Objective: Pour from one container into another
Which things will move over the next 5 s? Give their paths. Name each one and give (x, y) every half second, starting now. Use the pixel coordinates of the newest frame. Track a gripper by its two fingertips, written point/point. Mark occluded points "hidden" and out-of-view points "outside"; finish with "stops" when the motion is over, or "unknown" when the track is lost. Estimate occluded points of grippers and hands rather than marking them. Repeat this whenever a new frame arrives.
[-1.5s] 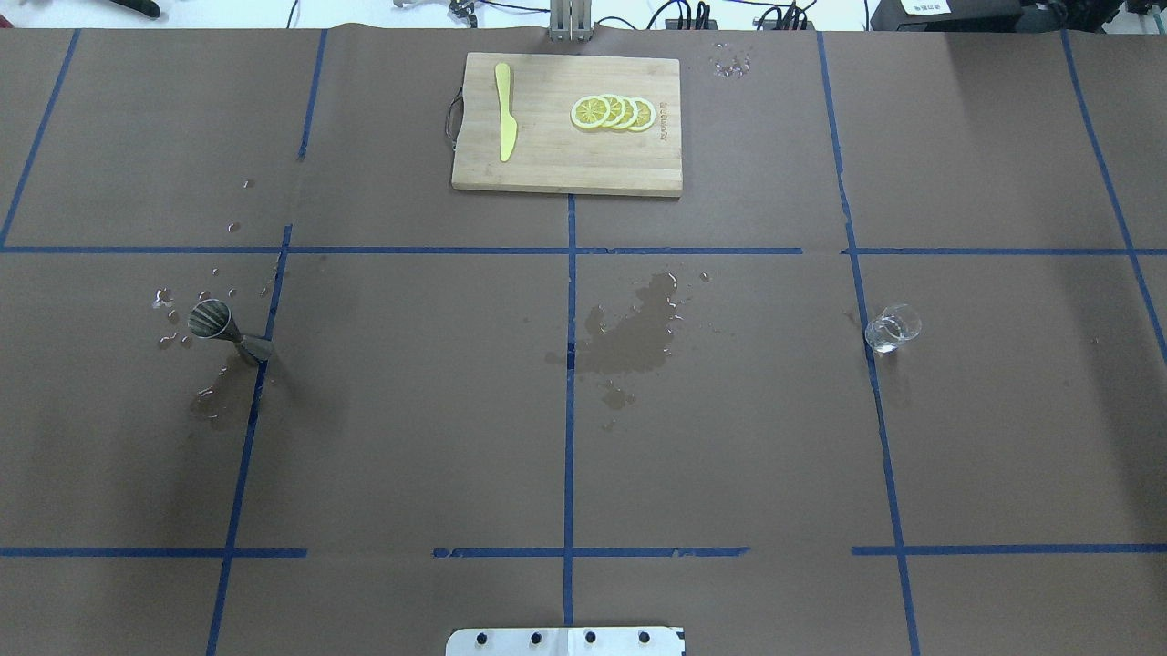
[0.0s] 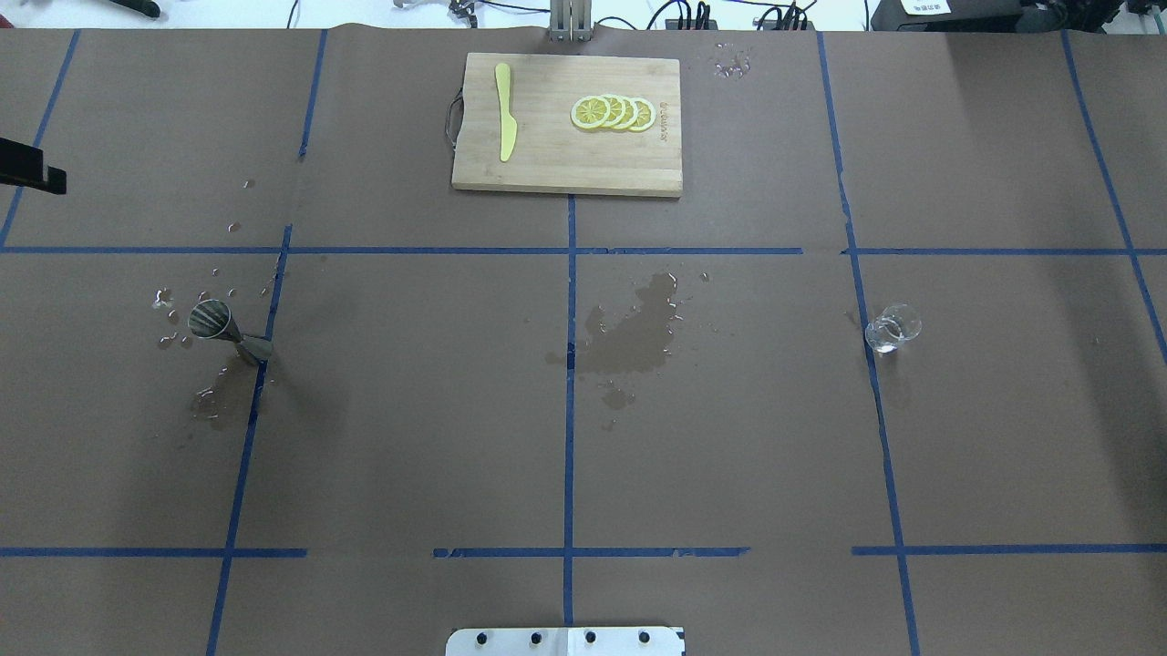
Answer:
robot's left gripper: outside/(65, 188) (115, 310)/(195, 300) (153, 381)/(229, 369) (164, 385)/(239, 373) (172, 360)/(246, 348) (194, 338)/(267, 328) (191, 336)/(260, 327) (203, 334)/(258, 328) (221, 332)/(268, 326) (225, 327)/(265, 322) (222, 323)/(259, 318)
robot's right gripper: outside outside outside (1035, 234)/(1120, 250) (951, 305)/(1030, 318) (918, 335)/(994, 347) (921, 350)/(996, 359) (909, 361)/(984, 368) stops

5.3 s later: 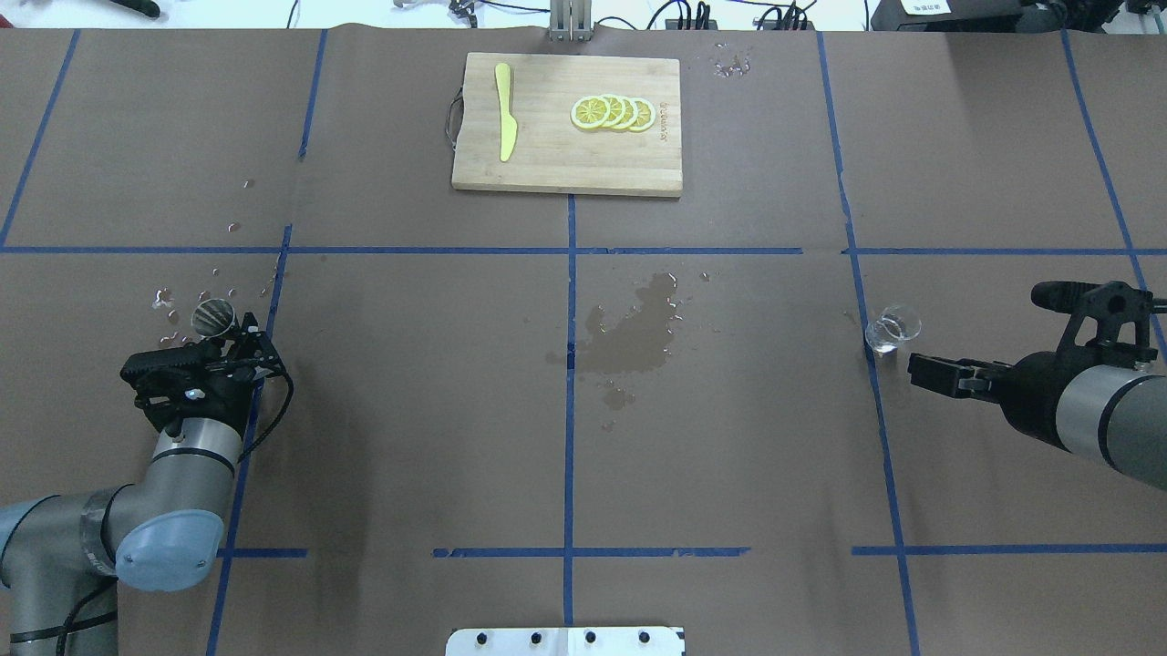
steel double-cone jigger: (233, 332) (233, 310) (241, 282) (255, 272) (271, 266) (293, 266) (304, 265) stops
robot's left gripper: (225, 319)/(255, 315) (237, 307)/(255, 305) (248, 277)/(266, 275) (266, 263)/(283, 263) (284, 257)/(301, 259) (311, 262)/(327, 265) (319, 260)/(335, 263) stops
robot's right gripper: (911, 363)/(986, 370) (901, 372)/(977, 376) (892, 380)/(963, 379) (901, 372)/(967, 365) (875, 368)/(940, 358) (874, 346)/(941, 333) (866, 314)/(933, 304) (858, 312)/(923, 301) (852, 313)/(917, 302) (849, 316)/(914, 305) (847, 326)/(911, 315)

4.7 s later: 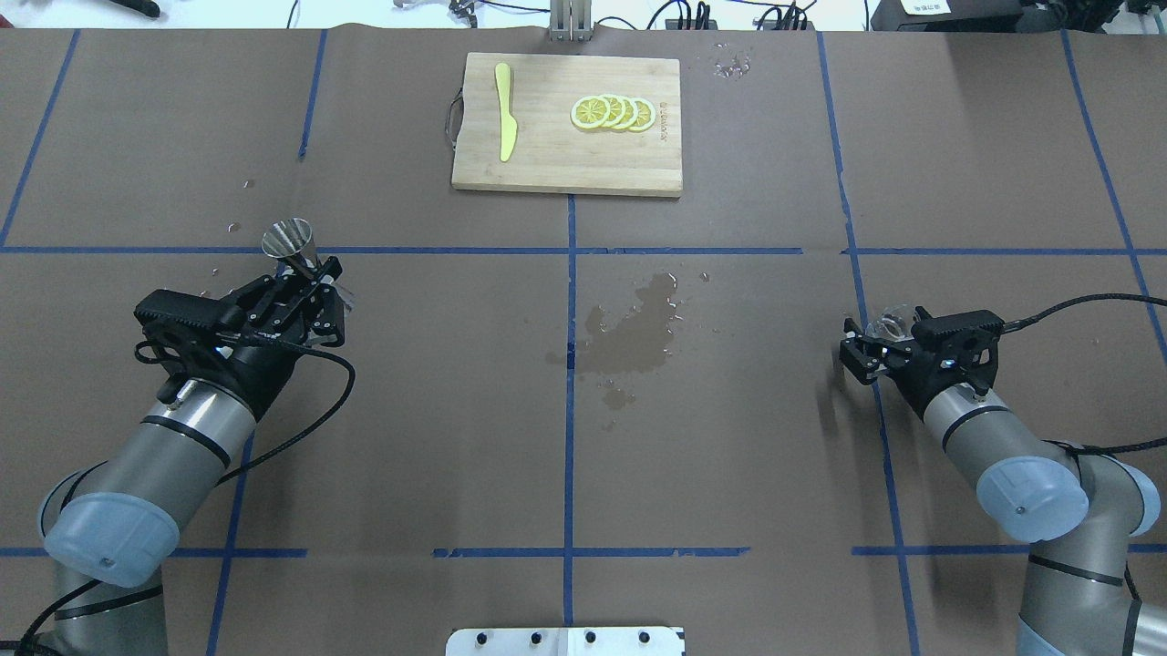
steel double-cone jigger: (306, 264) (306, 263) (306, 263) (306, 262) (308, 262) (342, 271) (417, 283) (481, 293) (513, 292) (540, 294) (563, 291)
small clear glass cup: (892, 330) (892, 330) (892, 330) (892, 330) (884, 330) (874, 309) (840, 275) (766, 241) (718, 233) hidden hidden
robot's left gripper: (321, 257)/(338, 260) (322, 257)/(338, 260) (322, 256)/(338, 259) (322, 256)/(338, 259) (323, 255)/(339, 258) (333, 258)/(349, 261) (434, 277)/(450, 282) (493, 289)/(507, 299) (527, 289)/(539, 299) (553, 292)/(564, 302) (577, 286)/(588, 297)
robot's right gripper: (847, 321)/(911, 310) (849, 328)/(913, 316) (850, 327)/(912, 316) (856, 324)/(904, 316) (854, 323)/(888, 316) (842, 307)/(876, 300) (806, 272)/(842, 263) (726, 243)/(765, 229) (683, 238)/(723, 218) (660, 251)/(697, 225) (646, 261)/(680, 230)

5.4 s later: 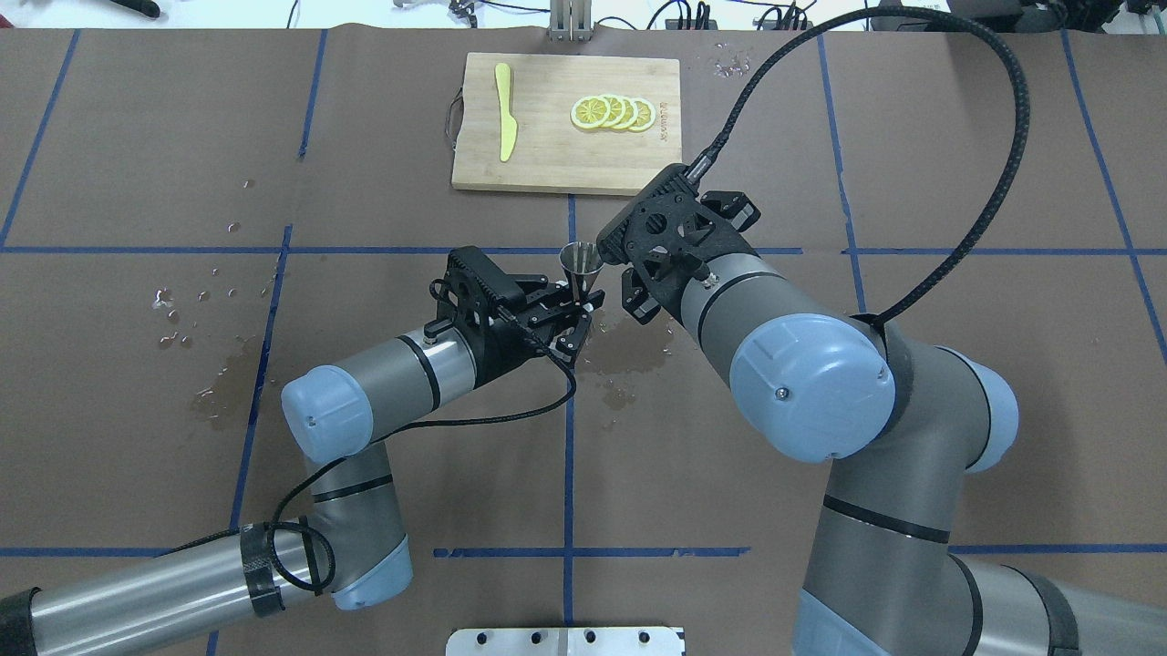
steel double-cone jigger: (580, 288) (593, 290) (598, 297) (599, 300) (600, 303) (600, 304) (600, 304) hidden hidden hidden hidden
robot's left gripper: (593, 285)/(605, 296) (606, 288)/(617, 299) (611, 297)/(622, 308) stops
robot's right gripper: (640, 245)/(674, 212) (641, 236)/(673, 201) (642, 236)/(672, 200) (644, 235)/(671, 197) (626, 228)/(652, 190) (620, 221)/(643, 181) (625, 223)/(647, 182) stops

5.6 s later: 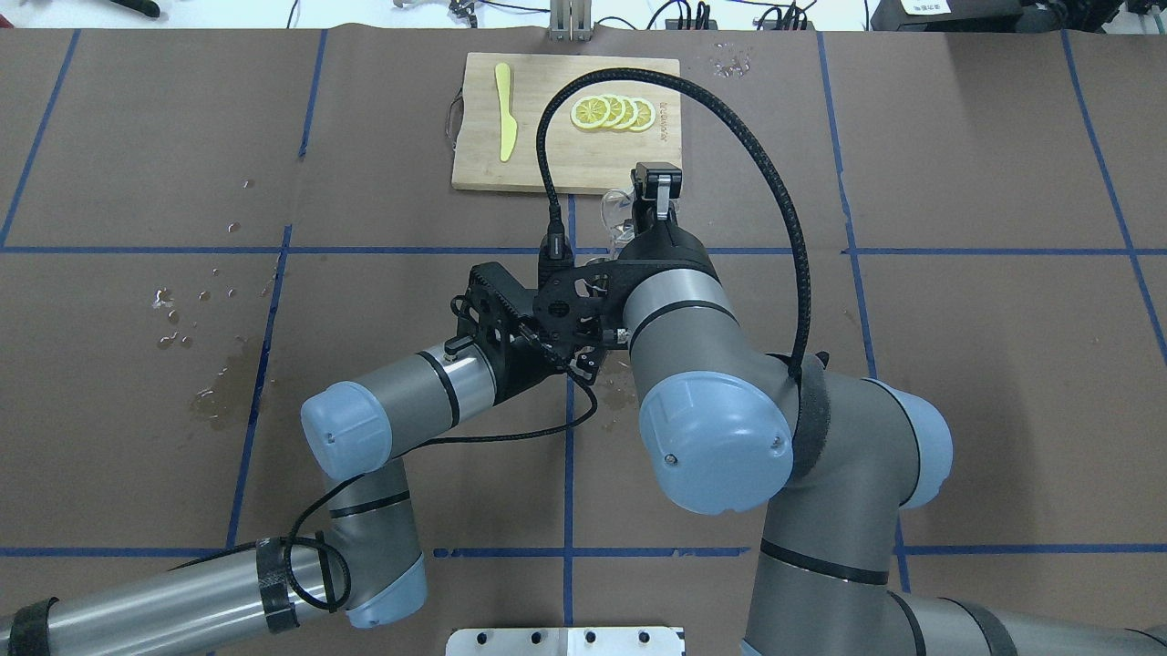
steel double-cone jigger: hidden hidden hidden (594, 301) (584, 293) (524, 266) (429, 227) (324, 213) (216, 232) (162, 237) (144, 255)
small clear glass cup: (624, 215) (620, 218) (622, 224) hidden (713, 197) (733, 205) (770, 219) (811, 235) (860, 254) (891, 269) (910, 278)
robot's left gripper: (615, 300)/(626, 311) (615, 300)/(626, 311) (615, 300)/(627, 311) (614, 300)/(626, 311) (608, 290)/(620, 301) (567, 270)/(579, 280) (445, 221)/(459, 227) (329, 199)/(345, 204) (221, 223)/(238, 227) (163, 226)/(179, 227) (154, 246)/(170, 245)
robot's right gripper: (634, 220)/(638, 175) (629, 222)/(634, 177) (625, 233)/(638, 189) (637, 233)/(662, 190) (663, 217)/(707, 185) (710, 189)/(760, 173) (736, 207)/(784, 200) (777, 237)/(822, 237) (829, 250)/(874, 250) (864, 266)/(908, 264) (880, 274)/(921, 271)

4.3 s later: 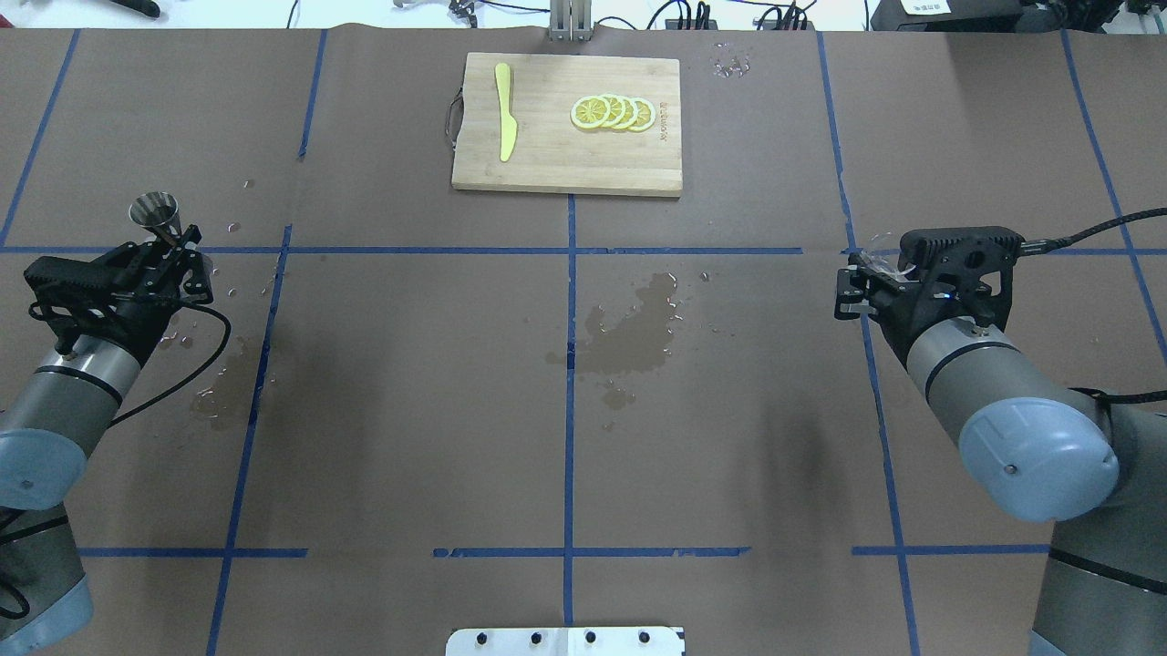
steel double-cone jigger: (175, 233) (142, 243) (156, 278) (176, 302) (194, 324) (208, 338) (214, 341) (217, 342) stops
small clear glass cup: (882, 264) (905, 276) (915, 279) (915, 282) (915, 284) (916, 284) (921, 282) (933, 282) (944, 282) stops
robot's left gripper: (180, 225)/(197, 228) (147, 232)/(164, 231) (162, 266)/(179, 264) (173, 283)/(190, 282) (203, 310)/(219, 309) (215, 321)/(232, 321) (219, 323)/(235, 323) (219, 324)/(237, 324) (218, 324)/(240, 324) (217, 324)/(243, 324) (211, 328)/(251, 328)
robot's right gripper: (852, 260)/(896, 258) (874, 273)/(916, 269) (882, 275)/(923, 272) (883, 277)/(923, 274) (883, 279)/(923, 275) (883, 279)/(923, 275) (887, 277)/(927, 273) (893, 275)/(933, 271) (911, 275)/(951, 271) stops

